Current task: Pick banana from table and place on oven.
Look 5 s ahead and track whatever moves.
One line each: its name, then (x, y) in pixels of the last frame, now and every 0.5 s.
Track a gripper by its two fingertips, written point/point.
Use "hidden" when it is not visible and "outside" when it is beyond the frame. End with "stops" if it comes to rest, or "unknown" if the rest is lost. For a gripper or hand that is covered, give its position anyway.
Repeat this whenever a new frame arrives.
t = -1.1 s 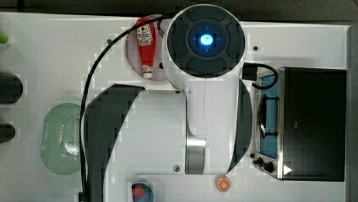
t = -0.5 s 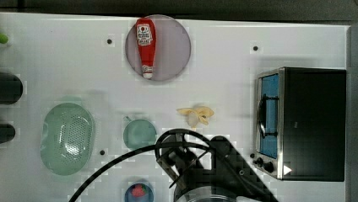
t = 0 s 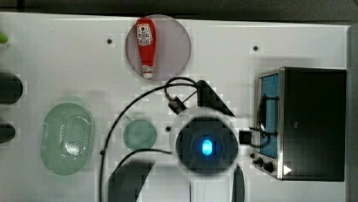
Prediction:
peeled toy banana: hidden hidden (196, 116) (197, 117) (199, 117) (202, 114) (212, 98) (256, 103) (306, 128) (323, 140) (314, 130)
gripper: (204, 137)/(181, 110) (203, 134)/(189, 113) (207, 129)/(194, 109) (203, 129)/(192, 113) (200, 127)/(195, 120) (203, 122)/(198, 114) (213, 109)/(206, 98) (267, 111)/(259, 99) (323, 136)/(316, 124) (334, 150)/(327, 140) (330, 136)/(317, 121)

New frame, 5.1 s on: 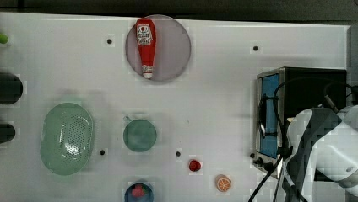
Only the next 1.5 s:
gripper: (330, 138)/(314, 118) (312, 141)/(291, 117) (228, 114)/(199, 91) (161, 149)/(126, 116)

